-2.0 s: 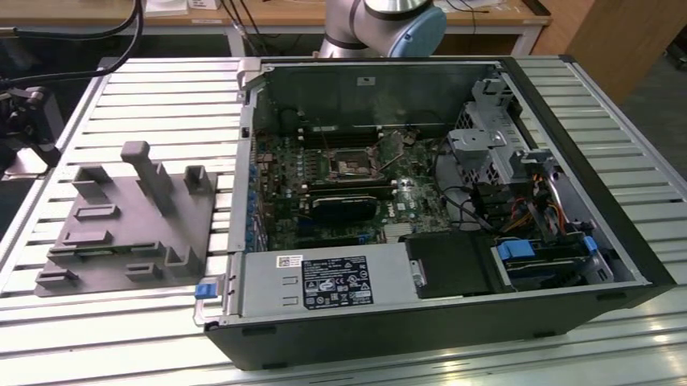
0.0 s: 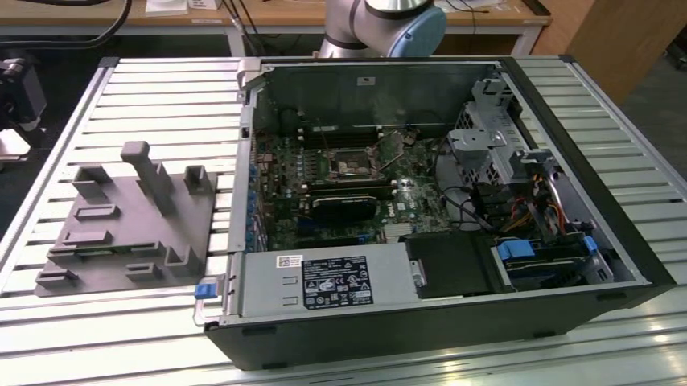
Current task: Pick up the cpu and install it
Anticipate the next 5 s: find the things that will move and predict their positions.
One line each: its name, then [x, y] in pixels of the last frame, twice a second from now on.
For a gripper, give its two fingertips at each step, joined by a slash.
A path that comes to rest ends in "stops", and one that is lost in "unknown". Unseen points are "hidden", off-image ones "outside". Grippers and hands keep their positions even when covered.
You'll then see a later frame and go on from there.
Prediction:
silver square CPU: [5, 146] hidden hidden hidden hidden hidden hidden hidden hidden hidden [6, 103]
gripper: [43, 153]/[2, 154] [35, 145]/outside [28, 137]/outside [20, 128]/outside [13, 121]/outside [12, 119]/outside [13, 118]/outside [18, 117]/outside [27, 116]/outside [36, 115]/outside [46, 115]/[0, 115]

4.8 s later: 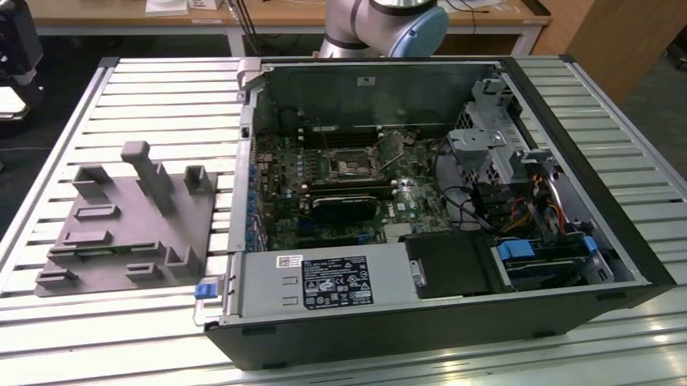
silver square CPU: [2, 103] [12, 103] [22, 102] [32, 102] [42, 102] [53, 101] [64, 101] [76, 100] [87, 100] [96, 99] [105, 99]
gripper: [42, 115]/outside [52, 114]/[7, 115] [62, 114]/[17, 114] [71, 113]/[27, 114] [82, 113]/[37, 113] [92, 112]/[47, 113] [102, 112]/[58, 112] [112, 111]/[68, 112] [121, 111]/[78, 111] [130, 110]/[87, 111] [139, 110]/[96, 110]

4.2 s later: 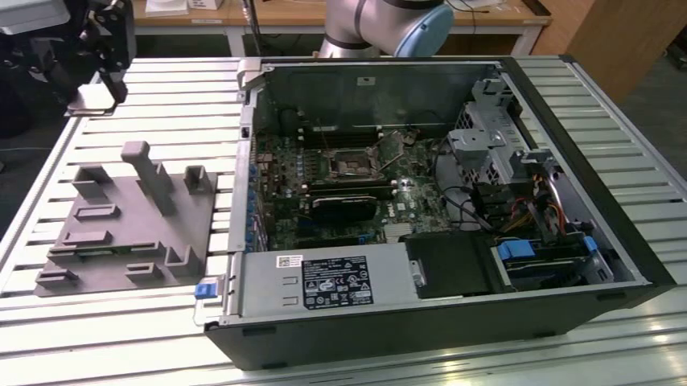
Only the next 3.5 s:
silver square CPU: [91, 100] [100, 99] [109, 99] [117, 98] [123, 98] [131, 97] [138, 96] [145, 96]
gripper: [125, 111]/[81, 111] [134, 110]/[90, 110] [142, 110]/[99, 110] [149, 109]/[106, 109] [156, 108]/[114, 109] [163, 108]/[121, 108] [169, 107]/[128, 107] [176, 106]/[135, 106]

